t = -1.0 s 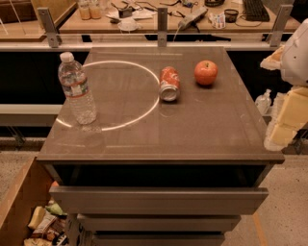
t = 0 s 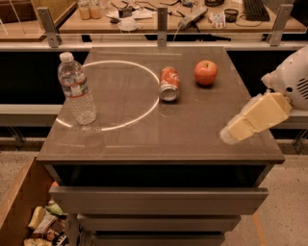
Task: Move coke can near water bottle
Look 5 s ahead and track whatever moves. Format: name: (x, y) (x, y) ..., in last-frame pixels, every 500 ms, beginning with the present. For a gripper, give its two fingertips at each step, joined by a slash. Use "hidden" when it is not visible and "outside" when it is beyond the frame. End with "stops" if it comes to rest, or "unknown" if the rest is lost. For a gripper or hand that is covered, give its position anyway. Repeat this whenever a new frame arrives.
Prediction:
red coke can: (169, 84) (169, 84) (169, 84) (169, 84) (169, 84) (170, 83) (172, 82) (176, 77) (178, 61) (170, 52) (163, 54)
red apple: (206, 73) (206, 73) (206, 73) (206, 73) (206, 73) (206, 73) (206, 73) (206, 73) (211, 72) (222, 69) hidden
robot gripper: (225, 137)/(248, 105) (202, 138)/(224, 118) (198, 128)/(219, 114) (181, 114)/(198, 104) (168, 99)/(182, 89) (163, 89)/(175, 79) (164, 80)/(177, 72) (177, 85)/(183, 72) (181, 81)/(186, 74) stops

